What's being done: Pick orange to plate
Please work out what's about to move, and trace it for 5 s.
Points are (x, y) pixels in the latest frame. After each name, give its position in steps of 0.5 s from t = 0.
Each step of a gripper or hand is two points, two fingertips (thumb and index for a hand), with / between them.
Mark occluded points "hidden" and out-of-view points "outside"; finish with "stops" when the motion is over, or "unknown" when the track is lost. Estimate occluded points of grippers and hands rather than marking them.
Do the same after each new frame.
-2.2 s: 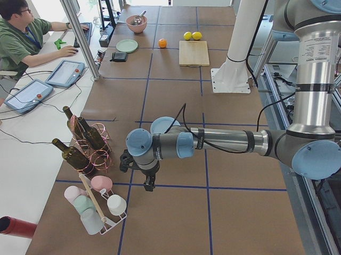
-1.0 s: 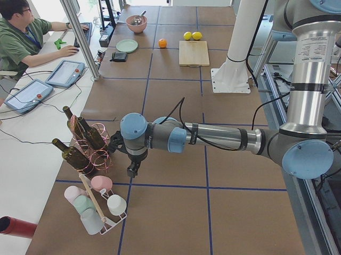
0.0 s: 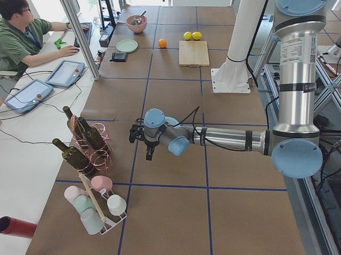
light blue plate: (165, 129) (165, 129) (165, 129) (163, 125) (158, 113) (153, 100) (156, 84) (163, 76) (164, 77) stops
hand on the right: (84, 30)/(88, 28) (84, 30)/(88, 28) (84, 30)/(88, 28) (84, 30)/(88, 28) (84, 30)/(88, 28) (84, 30)/(88, 28) (84, 30)/(88, 28) (84, 29)/(88, 28) (83, 28)/(87, 27) (82, 28)/(86, 26) (59, 26)/(60, 22)
robot's left gripper: (149, 157)/(152, 142) (159, 150)/(160, 137) (166, 147)/(166, 136) (167, 145)/(167, 139) (168, 139)/(168, 139) (159, 123)/(159, 122) (157, 90)/(157, 89) (169, 82)/(169, 82) (170, 85)/(170, 84) (165, 88)/(162, 81) (158, 92)/(156, 81)
robot's right gripper: (164, 2)/outside (163, 2)/outside (163, 2)/outside (163, 2)/outside (163, 2)/outside (163, 2)/outside (161, 2)/outside (161, 2)/outside (161, 2)/outside (160, 5)/(160, 2) (159, 17)/(160, 14)

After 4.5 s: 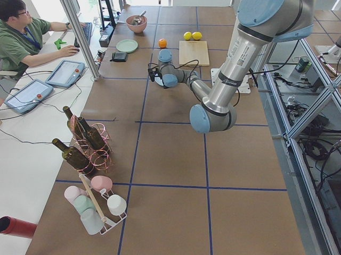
orange: (163, 43) (163, 43) (163, 43) (163, 43) (163, 43) (163, 43) (163, 43) (161, 48) (161, 57) (164, 66) (165, 74)
hand on the left: (72, 48)/(79, 50) (72, 48)/(79, 50) (72, 48)/(79, 50) (72, 48)/(79, 50) (61, 50)/(67, 52) (47, 53)/(52, 55) (34, 56)/(37, 58) (32, 57)/(35, 60) stops
hand on the right: (82, 28)/(86, 25) (58, 26)/(60, 22) (35, 25)/(34, 18) (28, 24)/(25, 17) (30, 31)/(29, 27) (33, 40)/(33, 40) (36, 48)/(38, 52) stops
robot's left gripper: (164, 88)/(162, 80) (158, 92)/(156, 81) (153, 94)/(153, 83) (151, 96)/(151, 85) (151, 96)/(151, 85) (151, 96)/(151, 85) (150, 96)/(150, 85) (142, 107)/(145, 95) (135, 125)/(145, 115) (133, 140)/(144, 130) (132, 145)/(143, 134)
robot's right gripper: (160, 5)/(160, 3) (159, 18)/(160, 14) (161, 34)/(161, 29) (162, 41)/(162, 36) (162, 45)/(162, 40) (163, 47)/(162, 41) (163, 46)/(162, 42) (160, 48)/(159, 44) (161, 59)/(161, 55) (164, 71)/(164, 66) (166, 77)/(165, 72)

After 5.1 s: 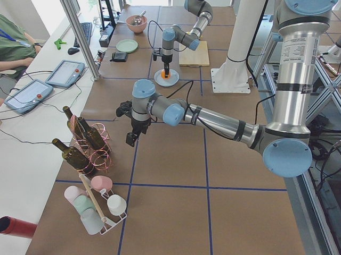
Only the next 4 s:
robot's left gripper: (132, 145)/(143, 134) (132, 147)/(143, 135) (133, 153)/(143, 139) (138, 164)/(147, 148) (148, 177)/(155, 159) (151, 179)/(157, 161) stops
robot's right gripper: (166, 77)/(165, 72) (164, 74)/(164, 67) (163, 53)/(161, 46) (161, 28)/(158, 22) (163, 11)/(160, 6) (167, 5)/(165, 2) (169, 6)/(168, 3) stops

